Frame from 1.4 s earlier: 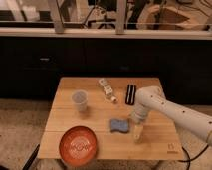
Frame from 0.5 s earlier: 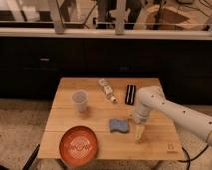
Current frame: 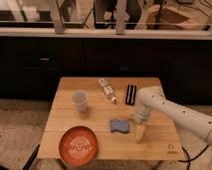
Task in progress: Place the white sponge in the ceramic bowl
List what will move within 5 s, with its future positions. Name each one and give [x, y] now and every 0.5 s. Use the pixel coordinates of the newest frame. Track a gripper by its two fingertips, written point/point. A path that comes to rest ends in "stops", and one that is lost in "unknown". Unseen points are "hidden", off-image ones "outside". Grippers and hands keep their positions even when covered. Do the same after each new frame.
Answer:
blue sponge: [120, 126] [117, 126] [114, 127] [111, 127] [108, 128] [105, 128] [102, 129] [99, 129] [95, 130] [91, 132] [87, 133]
red ceramic bowl: [78, 146] [78, 146] [77, 147] [76, 147] [76, 148] [75, 148] [74, 148] [74, 149] [73, 149] [72, 150] [71, 150]
robot gripper: [138, 142]/[131, 117] [134, 141]/[126, 118] [129, 140]/[122, 119] [125, 139]/[118, 120] [120, 138]/[114, 120] [115, 137]/[109, 121] [111, 136]/[105, 122] [106, 135]/[101, 123] [103, 136]/[97, 125] [99, 137]/[93, 126] [96, 138]/[89, 127]

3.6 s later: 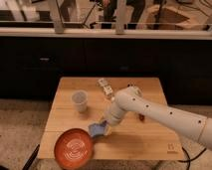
blue sponge: [98, 129] [94, 131] [90, 132] [86, 134] [83, 135] [79, 137] [75, 138] [71, 140] [67, 141] [63, 142] [59, 144]
red ceramic bowl: [74, 149] [73, 149] [72, 150] [71, 150] [70, 151] [69, 151] [68, 152] [67, 152] [66, 153] [65, 153] [65, 153]
robot gripper: [105, 135]/[100, 123] [102, 136]/[96, 125] [98, 137]/[92, 126] [95, 138]/[88, 128] [91, 140]/[84, 129] [88, 141]/[80, 130] [84, 142]/[76, 132] [81, 144]/[72, 133] [78, 145]/[68, 135] [74, 146]/[64, 136] [71, 148]/[60, 138]

